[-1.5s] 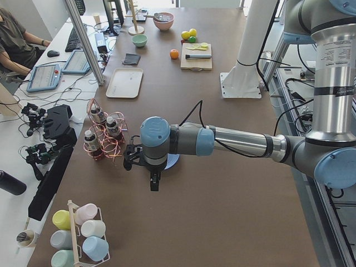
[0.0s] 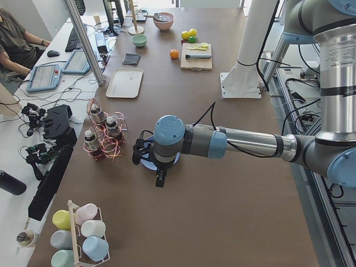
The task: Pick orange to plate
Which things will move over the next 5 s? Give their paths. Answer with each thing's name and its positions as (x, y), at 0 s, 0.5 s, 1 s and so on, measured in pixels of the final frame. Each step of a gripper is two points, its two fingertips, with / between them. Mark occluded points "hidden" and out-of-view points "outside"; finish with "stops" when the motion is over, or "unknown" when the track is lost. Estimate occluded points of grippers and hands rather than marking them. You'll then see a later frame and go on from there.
blue plate: (160, 152) (160, 152) (160, 152) (160, 152) (160, 152) (160, 152) (160, 152) (160, 152) (160, 152) (160, 152) (159, 137)
robot's left gripper: (159, 182)/(163, 162) (160, 183)/(164, 163) (161, 183)/(164, 162) (161, 183)/(165, 162) (159, 184)/(163, 164) (152, 178)/(157, 159) (150, 176)/(154, 159) (158, 175)/(161, 160) (158, 177)/(161, 164) (158, 178)/(160, 167) (158, 173)/(158, 169)

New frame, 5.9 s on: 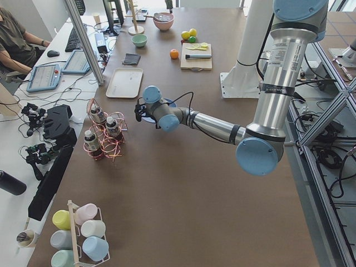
blue plate: (159, 111) (169, 94) (177, 83) (179, 81) stops
orange: (174, 54) (174, 54) (174, 54) (174, 54) (174, 54) (174, 54) (175, 59) (178, 68) (179, 76) (180, 79) (180, 79)
robot's left gripper: (158, 128)/(158, 127) (172, 100)/(172, 99) (181, 93)/(181, 93) (182, 93)/(182, 92) (182, 96)/(181, 88) (183, 97)/(181, 87) (180, 97)/(178, 87) (170, 108)/(170, 96) (167, 113)/(167, 102) stops
robot's right gripper: (173, 15)/(170, 11) (170, 26)/(168, 23) (171, 44)/(169, 39) (173, 52)/(171, 47) (175, 57)/(173, 51) (175, 58)/(173, 53) (171, 60)/(170, 55) (175, 70)/(174, 66) (178, 80)/(177, 74) (179, 83)/(178, 77) (177, 79)/(176, 72)

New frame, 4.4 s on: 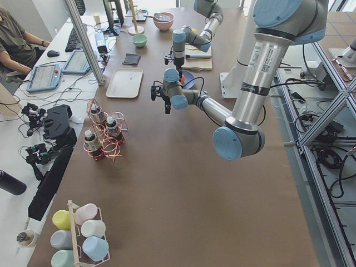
robot's left gripper: (167, 114)/(167, 102) (166, 113)/(167, 102) (153, 115)/(154, 103) (142, 134)/(146, 120) (144, 166)/(150, 149) (151, 184)/(157, 164) (153, 187)/(158, 167) (155, 191)/(159, 170) (155, 194)/(159, 173) (159, 195)/(162, 174) (161, 196)/(164, 175)
robot's right gripper: (179, 83)/(178, 77) (179, 82)/(177, 75) (169, 59)/(169, 53) (164, 31)/(162, 26) (168, 11)/(166, 6) (173, 6)/(170, 2) stops

